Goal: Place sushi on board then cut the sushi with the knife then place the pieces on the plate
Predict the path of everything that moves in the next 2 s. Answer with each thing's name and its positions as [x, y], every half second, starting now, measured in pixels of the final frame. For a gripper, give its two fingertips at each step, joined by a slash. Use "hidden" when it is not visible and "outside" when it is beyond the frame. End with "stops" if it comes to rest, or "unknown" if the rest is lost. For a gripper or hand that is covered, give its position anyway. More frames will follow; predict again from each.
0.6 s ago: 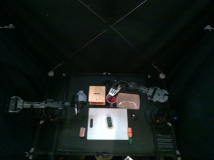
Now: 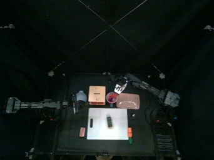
red plastic knife: [115, 95] [116, 102] [111, 108] [111, 110] [111, 112]
left gripper: [88, 105]/[88, 103] [88, 105]/[88, 104] [93, 113]/[92, 108] [97, 114]/[96, 109] [101, 116]/[101, 110]
right gripper: [117, 94]/[116, 93] [118, 103]/[118, 101] [116, 109]/[116, 107] [116, 110]/[116, 109] [115, 112]/[115, 111]

